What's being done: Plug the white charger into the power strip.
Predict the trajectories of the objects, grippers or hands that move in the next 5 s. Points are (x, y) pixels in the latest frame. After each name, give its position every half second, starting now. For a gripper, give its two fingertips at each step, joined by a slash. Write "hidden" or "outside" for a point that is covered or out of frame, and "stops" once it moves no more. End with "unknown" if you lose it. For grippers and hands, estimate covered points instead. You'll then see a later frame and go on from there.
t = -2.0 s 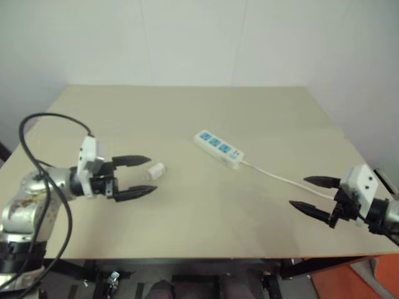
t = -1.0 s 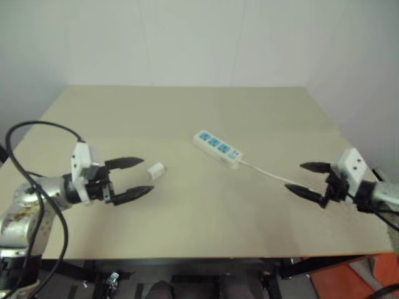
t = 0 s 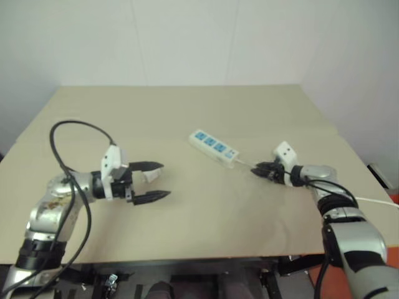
white power strip with blue sockets: (214, 148) (220, 158) (226, 170) (229, 175) (229, 175) (228, 176) (226, 179) (221, 184) (205, 190) (201, 192) (197, 192)
left gripper: (165, 166)/(171, 192) (167, 167)/(173, 193) (171, 167)/(176, 193) (172, 168)/(176, 194) (172, 170)/(176, 196) (172, 160)/(178, 185) (171, 133)/(183, 154) (165, 115)/(181, 132) (143, 146)/(165, 154) (136, 162)/(161, 168) (140, 173)/(164, 178)
right gripper: (255, 165)/(250, 170) (264, 171)/(257, 178) (277, 175)/(264, 190) (267, 173)/(251, 185) (255, 176)/(239, 190) (251, 181)/(237, 195) (250, 183)/(237, 198) (247, 186)/(234, 203) (232, 190)/(221, 209) (227, 191)/(217, 212) (223, 191)/(212, 211)

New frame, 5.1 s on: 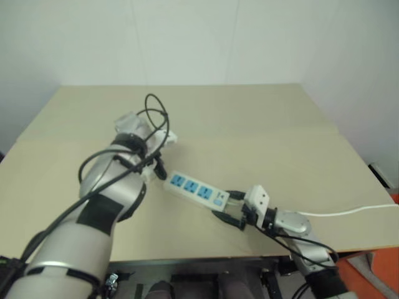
white charger: (150, 172) (159, 154) (171, 131) (182, 108) (182, 167) (189, 184) (186, 188) (187, 190) (187, 192) (187, 194) (185, 196)
white power strip with blue sockets: (196, 192) (194, 196) (191, 201) (188, 206) (178, 203) (178, 202) (178, 202) (177, 202) stops
left gripper: (141, 175)/(165, 179) (155, 151)/(174, 156) (173, 122)/(185, 126) (190, 92)/(196, 97) (191, 154)/(193, 162) (198, 172)/(198, 180) (195, 176)/(195, 184) (196, 179)/(196, 187) (196, 181)/(196, 189) (195, 184)/(195, 192) (193, 187)/(193, 196)
right gripper: (223, 191)/(211, 211) (220, 193)/(211, 214) (218, 195)/(211, 218) (215, 197)/(210, 222) (204, 191)/(201, 215) (204, 190)/(201, 214) (204, 190)/(200, 214) (203, 190)/(200, 214) stops

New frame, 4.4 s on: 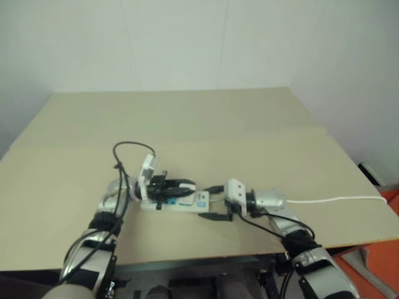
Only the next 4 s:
white charger: (187, 194) (185, 196) (183, 198) (183, 199) (184, 199) (190, 198) (198, 196) stops
white power strip with blue sockets: (175, 201) (174, 202) (173, 202) (173, 203) (175, 203) (180, 202) (188, 201) stops
left gripper: (196, 183)/(196, 191) (194, 187)/(193, 195) (192, 190)/(191, 200) (188, 188)/(187, 203) (181, 183)/(181, 208) (176, 172)/(176, 197) (169, 158)/(169, 184) (156, 161)/(159, 188) (145, 166)/(150, 192)
right gripper: (202, 190)/(198, 214) (201, 191)/(197, 215) (200, 191)/(196, 215) (201, 192)/(196, 216) (201, 192)/(198, 217) (208, 192)/(204, 217) (216, 191)/(212, 218) (257, 186)/(253, 215) (289, 185)/(286, 214)

